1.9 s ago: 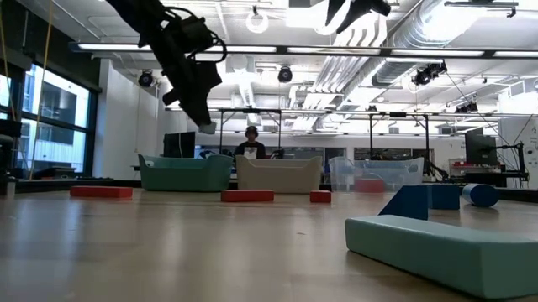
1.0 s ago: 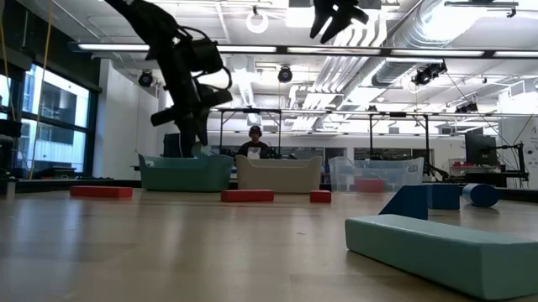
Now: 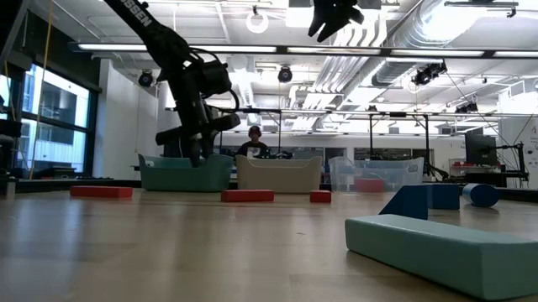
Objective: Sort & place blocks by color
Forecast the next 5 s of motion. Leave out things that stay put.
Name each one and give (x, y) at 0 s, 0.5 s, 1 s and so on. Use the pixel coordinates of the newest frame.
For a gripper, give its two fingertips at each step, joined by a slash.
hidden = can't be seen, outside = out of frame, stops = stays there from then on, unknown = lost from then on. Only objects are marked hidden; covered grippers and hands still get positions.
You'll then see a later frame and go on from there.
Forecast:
robot's left gripper: (207, 165)/(209, 165) (214, 158)/(221, 156) (221, 137)/(227, 135) (238, 108)/(242, 105) (245, 89)/(248, 84) (246, 74)/(249, 69) stops
robot's right gripper: (310, 37)/(318, 42) (309, 35)/(318, 42) (315, 23)/(324, 32) (348, 7)/(360, 18) outside outside (353, 17)/(376, 29) (392, 64)/(411, 66) (439, 98)/(470, 97) (431, 144)/(467, 147) (422, 164)/(457, 167)

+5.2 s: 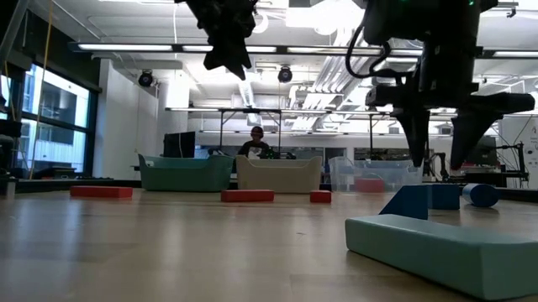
blue cube block: (443, 197) (443, 197) (446, 197) (389, 164) (333, 132) (302, 110) (293, 117) (292, 144) (295, 155) (299, 158) (299, 158)
robot's left gripper: (246, 74)/(249, 69) (246, 74)/(249, 69) (246, 74)/(249, 69) (246, 74)/(248, 70) (241, 77)/(244, 73) (240, 79)/(243, 75) (242, 81)/(246, 78) (242, 81)/(246, 78) (242, 95)/(246, 92) (238, 103)/(242, 100) (232, 105)/(235, 102)
robot's right gripper: (418, 170)/(452, 172) (428, 199)/(463, 198) (433, 199)/(455, 199) (394, 176)/(410, 178) (324, 129)/(335, 133) (296, 107)/(303, 112) (291, 112)/(297, 115) (289, 144)/(294, 147) (292, 154)/(297, 156) (297, 157)/(303, 160) (294, 156)/(303, 160)

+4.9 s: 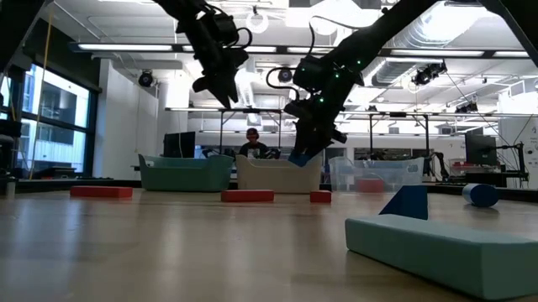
long red block: (247, 195) (247, 195) (247, 195) (247, 195) (247, 195) (247, 195) (247, 195) (247, 195) (253, 185) (264, 167) (276, 146)
robot's left gripper: (232, 105)/(235, 102) (232, 105)/(237, 101) (237, 101)/(243, 96) (236, 114)/(242, 108) (235, 127)/(241, 122) (237, 150)/(244, 146) (237, 168)/(244, 165) (230, 197)/(237, 197) (230, 202)/(232, 203) (234, 197)/(234, 197) (270, 143)/(270, 143)
robot's right gripper: (295, 157)/(303, 160) (292, 144)/(303, 151) (298, 98)/(308, 106) (311, 62)/(321, 71) (314, 63)/(324, 73) (317, 68)/(328, 78) (322, 73)/(333, 82) (323, 74)/(334, 83) (325, 76)/(337, 85) (325, 75)/(336, 85) (317, 60)/(327, 75)

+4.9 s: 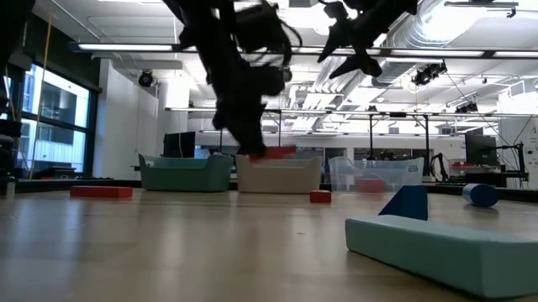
long red block: (272, 154) (289, 118) (303, 85) (310, 68) (314, 66) (322, 76) (330, 86) (351, 99) (355, 128) (359, 152) (361, 166)
robot's left gripper: (262, 155)/(262, 155) (292, 104)/(292, 104) (295, 93)/(295, 93) (302, 72)/(302, 72) (302, 68)/(302, 68) (304, 68)/(305, 69) (299, 67)/(303, 70) (278, 80)/(283, 83) (275, 94)/(280, 95) stops
robot's right gripper: (318, 63)/(329, 78) (314, 53)/(323, 70) (314, 54)/(324, 71) (316, 59)/(328, 75) (316, 60)/(319, 65) (317, 62)/(319, 65) (331, 78)/(333, 80) (357, 96)/(360, 96) (355, 126)/(357, 127) (366, 149)/(369, 150) (358, 160)/(361, 162)

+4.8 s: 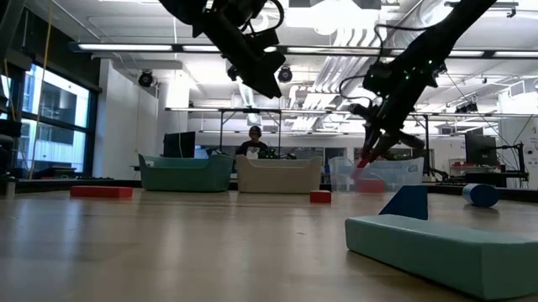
long red block: (361, 165) (360, 168) (358, 171) (355, 173) (350, 175) stops
robot's left gripper: (274, 95)/(279, 96) (274, 95)/(279, 96) (274, 96)/(279, 96) (272, 84)/(276, 84) (251, 67)/(255, 69) (222, 77)/(226, 79) (215, 82)/(217, 81) stops
robot's right gripper: (362, 158)/(366, 160) (360, 160)/(364, 163) (359, 159)/(367, 164) (350, 143)/(360, 150) (356, 125)/(366, 131) (376, 120)/(387, 124) (389, 108)/(405, 112) (404, 104)/(431, 105) (452, 143)/(485, 138) (474, 176)/(509, 170) (472, 201)/(508, 199)

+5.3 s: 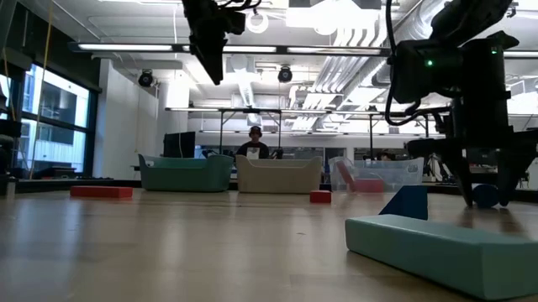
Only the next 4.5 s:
blue cylinder block: (483, 195) (455, 184) (351, 128) (307, 97) (299, 60) (288, 70) (287, 80) (288, 72) (288, 53) (283, 44)
robot's left gripper: (219, 82)/(220, 81) (220, 81)/(222, 81) (230, 78)/(233, 75) (230, 78)/(234, 74) (236, 76)/(240, 72) (242, 76)/(247, 72) (244, 81)/(252, 77) (270, 62)/(277, 51) (280, 48)/(287, 34) (281, 45)/(288, 31)
robot's right gripper: (473, 208)/(503, 208) (445, 193)/(463, 193) (343, 133)/(354, 137) (300, 98)/(306, 105) (290, 60)/(294, 66) (283, 71)/(287, 77) (289, 94)/(292, 98) (283, 79)/(286, 85) (283, 56)/(285, 63) (279, 43)/(280, 51)

